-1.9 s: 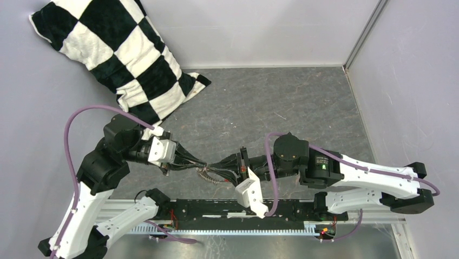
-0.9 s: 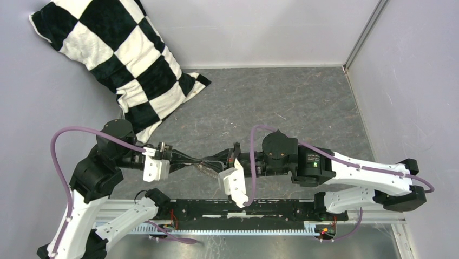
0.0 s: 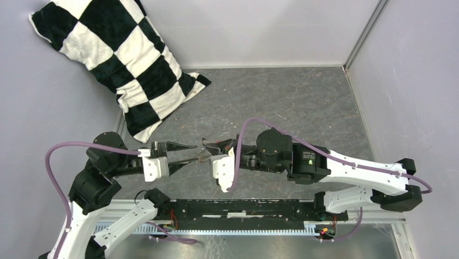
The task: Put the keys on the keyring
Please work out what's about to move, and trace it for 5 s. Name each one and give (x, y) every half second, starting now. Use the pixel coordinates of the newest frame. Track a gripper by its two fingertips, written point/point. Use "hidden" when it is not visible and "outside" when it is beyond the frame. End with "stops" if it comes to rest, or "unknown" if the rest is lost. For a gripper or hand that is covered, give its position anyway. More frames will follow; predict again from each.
large metal keyring with red grip: (209, 155) (205, 150) (204, 148) (204, 147) (204, 145) (204, 145) (205, 145) (207, 149) (216, 152) (217, 153) hidden
robot's left gripper: (198, 147)/(199, 157) (199, 143)/(201, 149) (199, 135)/(201, 141) (204, 144)/(205, 149) (203, 139)/(204, 143) (204, 141)/(205, 143) (203, 139)/(203, 139) (201, 143)/(201, 143) (200, 144)/(200, 144) (205, 132)/(209, 139) (207, 135)/(209, 139)
robot's right gripper: (206, 145)/(206, 145) (203, 137)/(203, 137) (204, 134)/(204, 134) (204, 135)/(204, 135) (203, 136)/(203, 136) (203, 136)/(203, 136) (204, 135)/(204, 135) (206, 136)/(206, 136) (213, 132)/(213, 132) stops

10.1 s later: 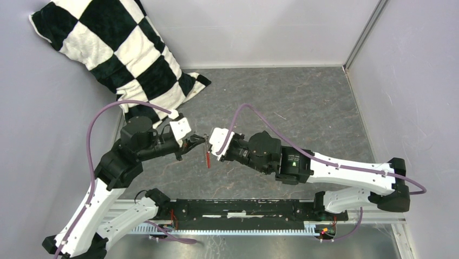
large metal keyring with red grip: (207, 152) (207, 152) (214, 149) (215, 148) (219, 148) (217, 150) stops
robot's left gripper: (205, 139)/(205, 139) (205, 138)/(205, 138) (203, 137)/(205, 142) (206, 132)/(209, 140) (205, 130)/(208, 137) (207, 131)/(209, 135) (208, 136)/(209, 139) stops

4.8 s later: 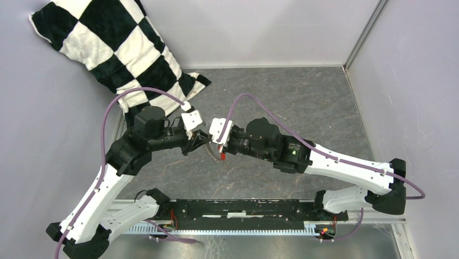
large metal keyring with red grip: (214, 148) (214, 149) (213, 150) (213, 151) (214, 152) (219, 152) (221, 153) (220, 153) (223, 149) (226, 145) (223, 145)
small black-headed key: hidden hidden (213, 140) (213, 141) (216, 142) (221, 139) (223, 137) (220, 139) (219, 138) stops
robot's right gripper: (210, 135)/(210, 135) (210, 136)/(210, 136) (213, 133)/(213, 133) (215, 134)/(215, 134) (218, 134)/(218, 134) (227, 131)/(227, 131) (223, 133)/(223, 133) (220, 136)/(220, 136) (218, 133)/(218, 133) stops

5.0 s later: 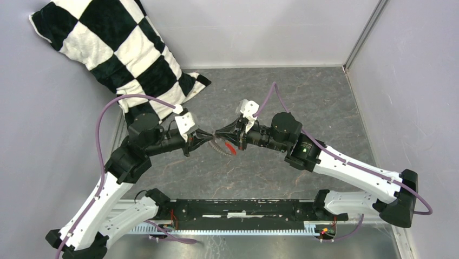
large metal keyring with red grip: (223, 145) (216, 152) (214, 150) (213, 146) (215, 138) (216, 135) (217, 134) (220, 129) (218, 135) (238, 141) (238, 141)
small black-headed key: (217, 135) (217, 137) (217, 139) (216, 140) (218, 133) (216, 131) (214, 131) (217, 126) (221, 125) (244, 126) (244, 126)
robot's left gripper: (213, 136)/(213, 136) (210, 139)/(210, 139) (210, 139)/(210, 139) (211, 133)/(211, 133) (211, 123)/(211, 123) (210, 120)/(210, 120) (207, 119)/(207, 119) (199, 113)/(215, 128) (178, 110)/(197, 117) (175, 112)/(193, 119) (170, 111)/(187, 116)
robot's right gripper: (216, 132)/(216, 132) (218, 131)/(218, 131) (220, 131)/(223, 127) (227, 138)/(240, 117) (218, 148)/(230, 127) (210, 154)/(219, 136) (210, 145)/(218, 134) (225, 133)/(225, 133) (225, 139)/(225, 139) (243, 146)/(255, 137) (286, 127)/(306, 124)

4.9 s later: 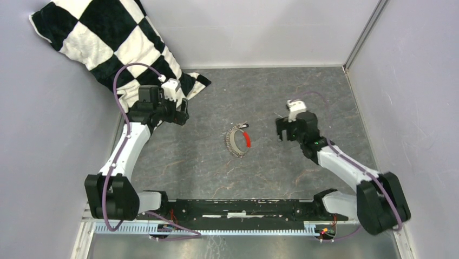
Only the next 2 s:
robot's left gripper: (170, 111)/(188, 116) (167, 118)/(184, 121) (170, 126)/(186, 129) (167, 121)/(184, 123) (166, 120)/(184, 123)
robot's right gripper: (277, 131)/(296, 126) (322, 141)/(343, 145) (319, 132)/(340, 137) (313, 126)/(334, 129) (312, 126)/(334, 129)

